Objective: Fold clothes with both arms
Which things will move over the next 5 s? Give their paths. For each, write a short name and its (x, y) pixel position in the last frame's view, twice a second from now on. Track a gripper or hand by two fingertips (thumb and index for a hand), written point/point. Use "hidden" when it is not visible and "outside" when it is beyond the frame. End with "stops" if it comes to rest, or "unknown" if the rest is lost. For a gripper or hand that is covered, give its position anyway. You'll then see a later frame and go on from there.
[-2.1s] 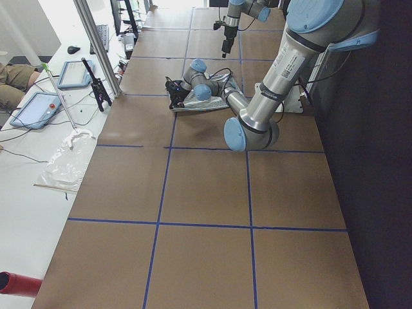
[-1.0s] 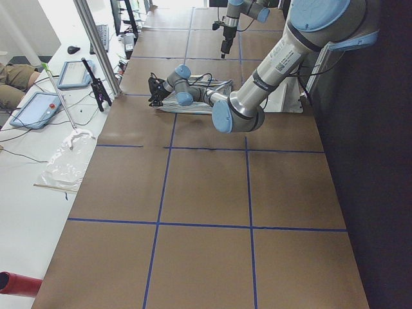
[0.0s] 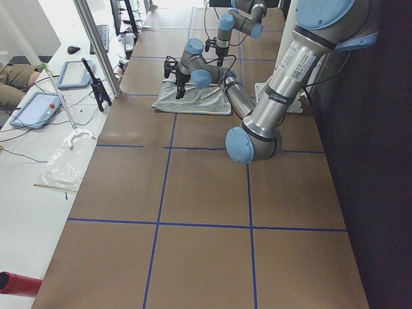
robot's right gripper: (219, 74)/(220, 66) (225, 82)/(226, 72) (228, 85)/(229, 74) (230, 85)/(230, 74) (229, 82)/(229, 71) (227, 75)/(227, 64) (217, 76)/(217, 65) (209, 86)/(208, 75) (210, 85)/(210, 75) (211, 84)/(211, 73) (211, 77)/(210, 66)

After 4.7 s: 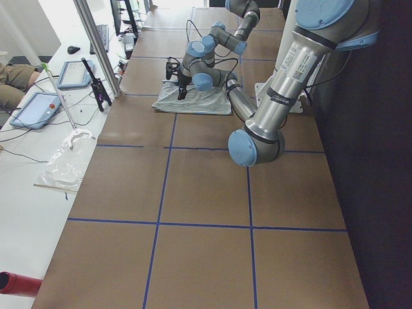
striped shirt: (194, 98) (194, 98) (194, 98) (194, 98) (194, 98) (194, 97) (193, 96) (192, 94) (191, 92) stops
robot's left gripper: (179, 100)/(179, 86) (179, 100)/(179, 86) (179, 100)/(179, 86) (180, 100)/(180, 86) (179, 101)/(180, 88) (180, 104)/(180, 91) (180, 104)/(180, 91) (180, 103)/(180, 90) (181, 102)/(181, 89) (188, 99)/(187, 84) (215, 101)/(209, 89)
robot's right gripper: (211, 82)/(210, 71) (211, 73)/(210, 62) (203, 70)/(202, 60) (190, 83)/(189, 72) (188, 86)/(188, 75) (190, 86)/(189, 75) (190, 83)/(189, 72) (187, 74)/(186, 63) (185, 68)/(184, 57) (183, 63)/(181, 54) (192, 56)/(191, 48)

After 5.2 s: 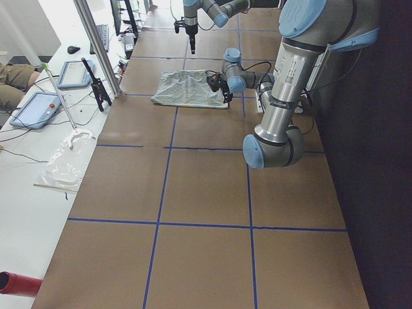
robot's left gripper: (224, 103)/(217, 91) (229, 108)/(221, 98) (228, 109)/(220, 100) (228, 109)/(220, 100) (229, 109)/(222, 101) (230, 110)/(223, 102) (229, 110)/(223, 103) (228, 109)/(224, 104) (226, 105)/(226, 105) (227, 102)/(226, 102) (227, 101)/(227, 101)
robot's right gripper: (194, 55)/(193, 47) (195, 54)/(195, 47) (195, 54)/(195, 47) (195, 54)/(195, 47) (195, 54)/(195, 46) (195, 54)/(195, 46) (195, 54)/(195, 46) (194, 53)/(195, 46) (195, 53)/(195, 46) (198, 53)/(200, 47) (208, 62)/(214, 55)

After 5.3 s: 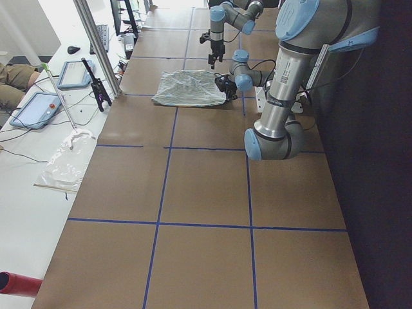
robot's right gripper: (213, 69)/(220, 63) (215, 78)/(223, 71) (214, 81)/(221, 75) (215, 81)/(223, 75) (217, 82)/(224, 75) (217, 82)/(224, 76) (219, 82)/(223, 78) (219, 83)/(223, 78) (219, 82)/(223, 79) (220, 81)/(221, 80) (220, 79)/(221, 79)

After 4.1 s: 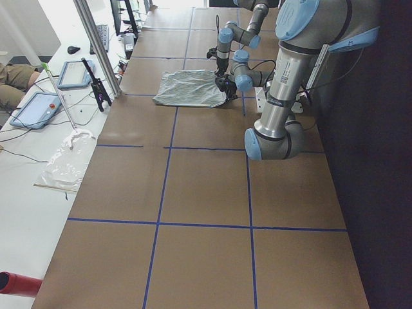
striped shirt: (190, 89) (194, 89) (197, 89) (199, 89) (199, 91) (198, 92) (195, 92) (192, 92) (190, 92) stops
robot's left gripper: (227, 101)/(227, 101) (227, 101)/(227, 101) (229, 97)/(229, 97) (243, 90)/(242, 89) (238, 88)/(238, 88) (213, 85)/(213, 84) (202, 92)/(201, 92) (195, 92)/(195, 91) (160, 103)/(156, 93) (158, 105)/(153, 92) (171, 109)/(168, 95)
robot's right gripper: (219, 82)/(222, 80) (220, 81)/(221, 80) (221, 78)/(221, 77) (228, 73)/(229, 73) (224, 71)/(224, 70) (205, 70)/(206, 69) (193, 75)/(193, 75) (185, 77)/(186, 77) (165, 74)/(170, 71) (158, 67)/(166, 62) (163, 58)/(168, 52)

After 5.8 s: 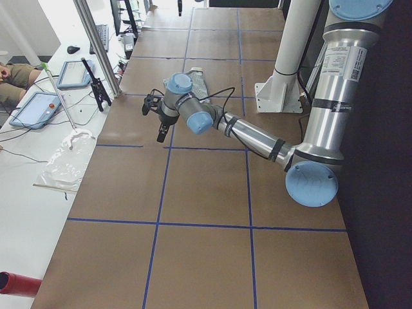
hand on the left: (3, 76)/(6, 79) (15, 75)/(19, 78) (27, 75)/(31, 78) (23, 82)/(28, 85) (24, 90)/(23, 95) (27, 90)/(24, 96) (30, 85)/(30, 89) (34, 80)/(36, 82) stops
hand on the right: (4, 74)/(8, 78) (17, 74)/(21, 77) (29, 74)/(33, 77) (43, 64)/(49, 61) (47, 61)/(53, 57) (46, 61)/(51, 59) (43, 63)/(49, 61) stops
robot's left gripper: (161, 139)/(166, 124) (140, 190)/(152, 173) (144, 215)/(158, 196) (151, 219)/(166, 200) (162, 231)/(174, 209) (167, 234)/(178, 212) (169, 235)/(177, 212) stops
robot's right gripper: (180, 19)/(180, 13) (197, 6)/(195, 2) (208, 1)/outside (211, 1)/outside (213, 3)/outside (212, 4)/outside (211, 4)/(212, 0) (210, 5)/(211, 1) (209, 6)/(210, 2) stops

